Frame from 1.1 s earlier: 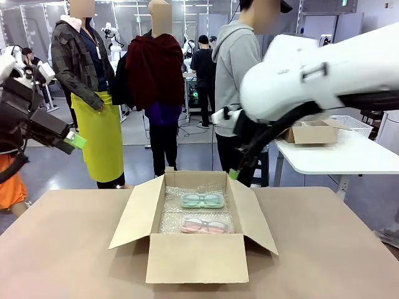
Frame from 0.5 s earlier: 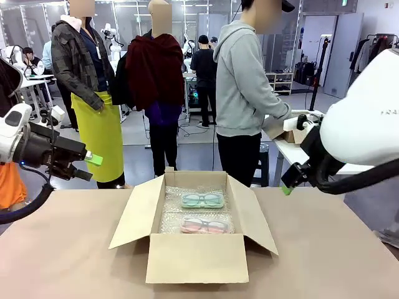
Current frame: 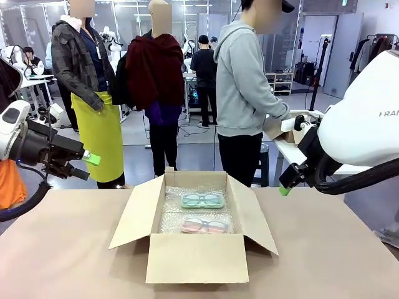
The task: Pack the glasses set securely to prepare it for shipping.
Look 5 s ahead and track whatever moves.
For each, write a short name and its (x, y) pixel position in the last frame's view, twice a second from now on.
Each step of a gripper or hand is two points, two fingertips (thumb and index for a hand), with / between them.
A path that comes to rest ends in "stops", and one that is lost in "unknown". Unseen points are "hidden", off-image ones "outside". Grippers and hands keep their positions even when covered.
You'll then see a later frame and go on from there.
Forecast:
cardboard box with glasses cases: (195, 223) (195, 223) (195, 223) (195, 223) (195, 223) (195, 223) (195, 222) (196, 222) (189, 225) (167, 227) (129, 226)
hand on the left: (295, 123)/(299, 127) (295, 122)/(300, 127) (298, 121)/(302, 126) (299, 121)/(303, 126) (299, 121)/(304, 126) (305, 117)/(310, 122) (304, 123)/(309, 128) (302, 130)/(305, 136) (303, 131)/(305, 138) (303, 132)/(303, 140) (302, 133)/(301, 141)
robot's left gripper: (98, 166)/(88, 178) (95, 175)/(85, 191) (104, 195)/(97, 214) (114, 206)/(107, 225) (126, 212)/(121, 233) (129, 214)/(127, 223) (124, 208)/(123, 211) (126, 209)/(126, 210) (126, 209)/(126, 210) (84, 211)/(84, 211) (17, 208)/(18, 209)

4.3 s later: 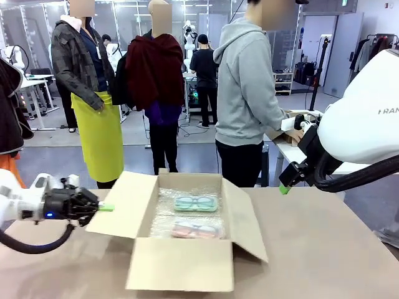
cardboard box with glasses cases: (181, 227) (144, 226) (107, 226) (70, 226) stops
cardboard box with only bubble wrap: (299, 129) (299, 129) (298, 128) (298, 128) (297, 125) (285, 124) (231, 138) (207, 182) (201, 198) (195, 213) (191, 222)
hand on the left: (303, 132)/(304, 140) (302, 133)/(302, 141) (301, 133)/(300, 142) (300, 134)/(298, 143) (274, 132)/(271, 143) (242, 131)/(240, 143) (195, 133)/(199, 144) (175, 135)/(170, 139) (171, 149)/(164, 153) (166, 163)/(159, 167) (172, 172)/(165, 176)
hand on the right: outside outside outside (300, 115)/(307, 114) (301, 109)/(307, 108) (293, 107)/(298, 107) (256, 127)/(261, 132) (241, 160)/(246, 162) (251, 162)/(255, 163) (260, 163)/(265, 165) (264, 162)/(268, 164)
robot's left gripper: (111, 212)/(111, 212) (41, 206)/(41, 206) outside outside outside outside outside outside (21, 130)/(16, 133) (28, 139)/(27, 133) (28, 144)/(27, 138)

